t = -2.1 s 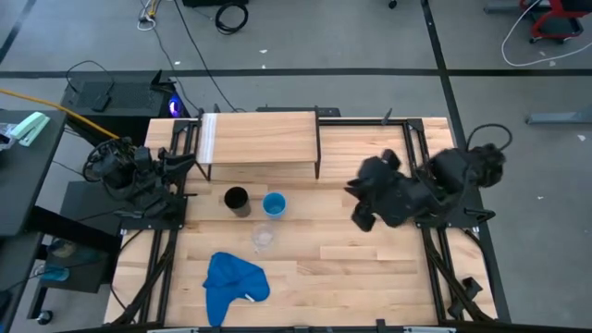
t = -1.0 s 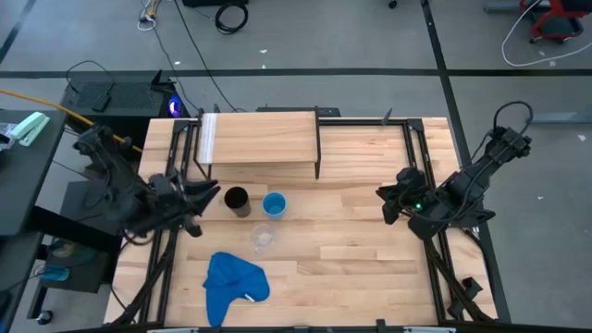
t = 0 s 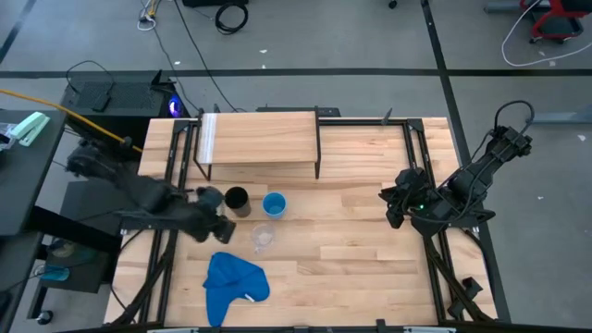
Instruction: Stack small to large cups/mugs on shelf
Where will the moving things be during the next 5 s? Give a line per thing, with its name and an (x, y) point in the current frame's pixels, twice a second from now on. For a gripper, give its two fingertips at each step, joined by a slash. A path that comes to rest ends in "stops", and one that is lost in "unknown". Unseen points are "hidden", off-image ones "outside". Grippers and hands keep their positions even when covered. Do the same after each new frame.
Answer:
clear plastic cup: (264, 239) (264, 239) (264, 239) (264, 239) (264, 239) (264, 239) (274, 243) (285, 249) (288, 217) (289, 180) (291, 149)
robot's left gripper: (231, 226)/(234, 228) (247, 232)/(251, 234) (250, 230)/(256, 233) (250, 230)/(257, 235) (252, 232)/(258, 236) (256, 232)/(257, 233) (256, 235)/(256, 235) (275, 238)/(275, 238) (267, 213)/(267, 213) (270, 183)/(270, 183) (275, 132)/(275, 132)

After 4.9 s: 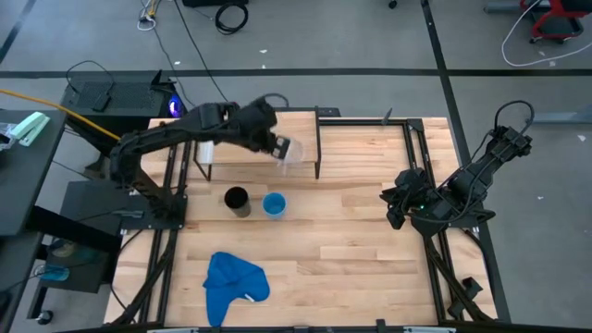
clear plastic cup: (290, 153) (291, 140) (291, 133) (291, 135) (293, 136) (295, 137) stops
robot's left gripper: (276, 144)/(276, 144) (273, 123)/(273, 123) (277, 125)/(277, 125) (276, 127)/(276, 127) (280, 127)/(280, 127) (281, 127)/(283, 127) (285, 124)/(287, 124) (287, 123)/(291, 124) (270, 133)/(273, 134) (279, 146)/(281, 147) (287, 144)/(289, 146)

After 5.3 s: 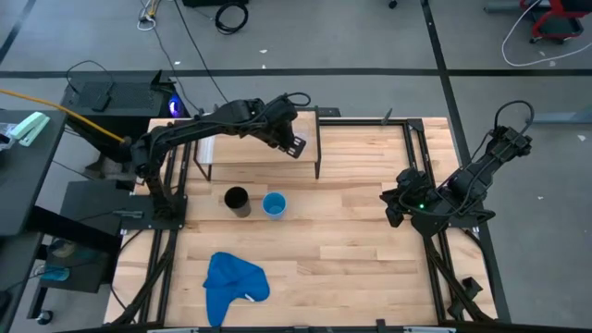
robot's left gripper: (290, 143)/(292, 144) (292, 142)/(294, 143) (287, 144)/(289, 145) (263, 164)/(265, 165) (269, 185)/(271, 188) (271, 192)/(274, 198) (268, 194)/(272, 201) (270, 194)/(273, 199) (271, 201)/(274, 205) (274, 208)/(277, 211) (277, 208)/(279, 212)

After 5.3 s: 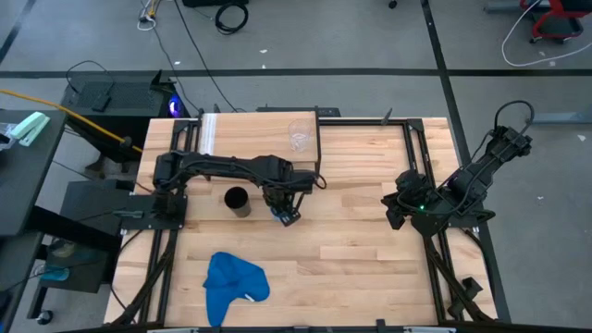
blue plastic cup: (281, 208) (281, 208) (281, 208) (281, 208) (281, 208) (281, 208) (285, 206) (286, 211) (291, 201) (278, 176) (264, 152)
robot's left gripper: (278, 207)/(280, 210) (277, 194)/(280, 198) (278, 195)/(282, 200) (277, 194)/(282, 200) (279, 196)/(283, 201) (279, 197)/(281, 201) (279, 195)/(280, 196) (280, 202)/(280, 202) (285, 188)/(285, 188) (270, 141)/(270, 141) (237, 96)/(237, 96)

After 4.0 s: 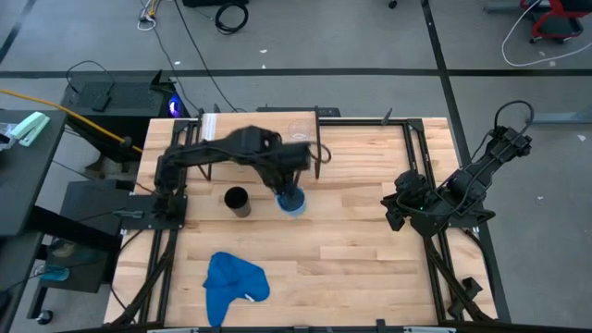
blue plastic cup: (291, 201) (278, 176) (264, 152) (251, 128) (252, 130) (254, 133) stops
robot's left gripper: (285, 188)/(285, 188) (270, 141)/(270, 141) (237, 96)/(237, 96) (239, 121)/(240, 121) (240, 124)/(240, 124) (243, 126)/(243, 126) (246, 125)/(247, 125) (245, 125)/(248, 126) (245, 124)/(249, 126) (245, 125)/(251, 128) (247, 108)/(254, 110)

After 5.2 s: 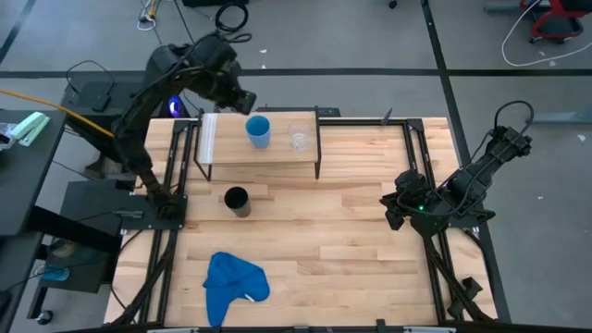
dark gray cup: (238, 202) (238, 202) (238, 202) (238, 202) (238, 202) (238, 202) (240, 203) (235, 205) (229, 190) (220, 150) (215, 126)
robot's left gripper: (245, 107)/(251, 110) (220, 165)/(223, 168) (217, 195)/(219, 196) (219, 195)/(224, 197) (223, 192)/(229, 195) (228, 193)/(233, 196) (231, 195)/(231, 195) (237, 214)/(237, 214) (219, 175)/(219, 175) (205, 135)/(206, 135) (201, 122)/(201, 122)

